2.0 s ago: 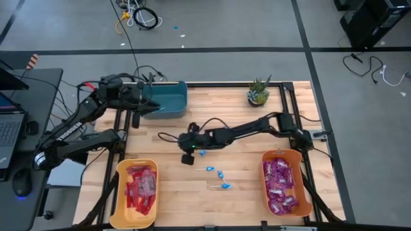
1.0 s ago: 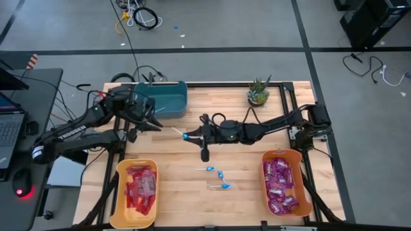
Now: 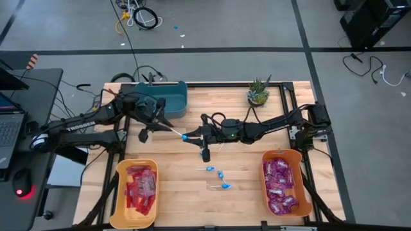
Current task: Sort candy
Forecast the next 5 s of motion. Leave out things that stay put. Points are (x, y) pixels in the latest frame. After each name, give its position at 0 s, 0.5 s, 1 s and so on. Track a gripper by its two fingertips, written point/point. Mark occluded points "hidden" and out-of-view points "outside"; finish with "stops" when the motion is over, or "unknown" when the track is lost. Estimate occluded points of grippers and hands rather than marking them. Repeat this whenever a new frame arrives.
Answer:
blue lollipop with white stick: (180, 133) (180, 133) (180, 133) (180, 132) (180, 131) (177, 120) (170, 104) hidden hidden hidden hidden
robot's left gripper: (174, 127)/(172, 130) (174, 127)/(172, 130) (174, 125)/(173, 128) (174, 126)/(173, 128) (174, 127)/(174, 127) (174, 124)/(174, 124) (167, 106)/(167, 106) (152, 100)/(152, 100) (147, 107)/(147, 107) stops
robot's right gripper: (183, 139)/(183, 137) (183, 139)/(183, 136) (183, 138)/(183, 135) (183, 138)/(183, 135) (183, 137)/(184, 133) (183, 136)/(184, 128) (187, 135)/(190, 126) stops

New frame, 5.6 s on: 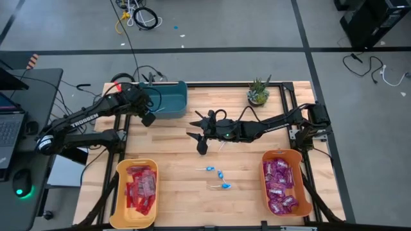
blue lollipop with white stick: hidden hidden hidden (205, 150) (205, 150) (205, 150) (205, 150) (205, 150) (204, 150) (203, 148) (190, 149)
robot's left gripper: (147, 109)/(148, 109) (147, 108)/(148, 109) (146, 106)/(148, 107) (154, 101)/(156, 103) (164, 107)/(165, 109) (166, 117)/(166, 120) stops
robot's right gripper: (187, 133)/(190, 125) (187, 133)/(190, 125) (187, 133)/(190, 124) (193, 137)/(195, 128) (206, 143)/(207, 134) (209, 149)/(209, 140) (208, 150)/(208, 143) (208, 151)/(207, 144) (208, 151)/(208, 149) (207, 150)/(207, 150) (190, 150)/(190, 150)

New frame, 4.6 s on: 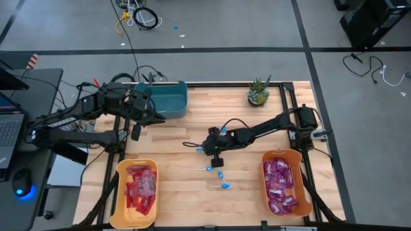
blue lollipop with white stick: (203, 148) (186, 149) (184, 143) (182, 137) stops
robot's left gripper: (166, 119)/(165, 121) (166, 121)/(165, 124) (166, 132)/(165, 134) (171, 134)/(170, 138) (175, 129)/(173, 136) (178, 131)/(176, 138) (181, 132)/(179, 139) stops
robot's right gripper: (206, 150)/(206, 150) (187, 150)/(187, 150) (181, 144)/(181, 144) (181, 137)/(181, 137) stops

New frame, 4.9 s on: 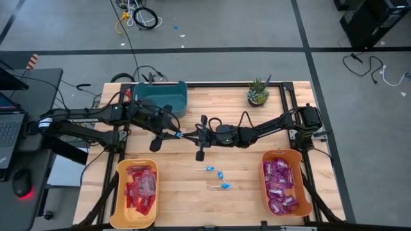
blue lollipop with white stick: (182, 135) (182, 135) (182, 135) (182, 134) (178, 129) (167, 116) (157, 106) hidden hidden hidden hidden
robot's left gripper: (181, 133)/(180, 138) (181, 134)/(180, 138) (181, 133)/(180, 137) (181, 131)/(180, 135) (176, 126)/(175, 131) (169, 118)/(169, 122) (157, 104)/(158, 107) (152, 102)/(154, 106) (148, 100)/(150, 103) stops
robot's right gripper: (182, 136)/(182, 135) (182, 136)/(182, 135) (181, 138)/(182, 133) (181, 138)/(182, 133) (182, 136)/(183, 130) (183, 132)/(184, 127) stops

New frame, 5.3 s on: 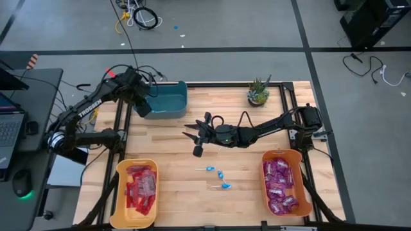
robot's left gripper: (145, 102)/(147, 104) (145, 101)/(147, 104) (145, 101)/(147, 104) (145, 101)/(148, 104) (145, 100)/(148, 104) (149, 97)/(151, 101) (167, 112)/(166, 116) (175, 130)/(171, 135) (183, 130)/(181, 136) (185, 141)/(183, 148) (185, 148)/(184, 155)
robot's right gripper: (183, 132)/(185, 126) (183, 132)/(185, 126) (183, 132)/(185, 126) (183, 132)/(185, 126) (183, 132)/(185, 126) (187, 130)/(189, 123) (198, 136)/(200, 129) (204, 154)/(205, 147) (210, 164)/(210, 157) (213, 171)/(213, 164) (209, 174)/(209, 167)

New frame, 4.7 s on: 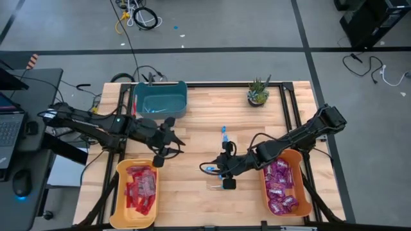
blue lollipop with white stick: (207, 169) (207, 169) (207, 169) (207, 169) (207, 169) (207, 169) (207, 169) (204, 169) (200, 169) (195, 169) (193, 167)
robot's left gripper: (186, 145)/(184, 152) (185, 149)/(183, 156) (183, 152)/(182, 159) (184, 156)/(183, 163) (184, 157)/(183, 164) (184, 157)/(183, 164) (184, 156)/(183, 164) (184, 156)/(183, 163) (184, 156)/(183, 163) (184, 157)/(183, 164) (185, 163)/(184, 170)
robot's right gripper: (213, 171)/(212, 164) (208, 174)/(208, 168) (206, 173)/(206, 166) (205, 172)/(205, 165) (202, 173)/(202, 167) (204, 171)/(204, 165) (204, 170)/(204, 168) (204, 170)/(204, 170) (202, 170)/(202, 170) (197, 170)/(197, 170) (194, 168)/(194, 168)

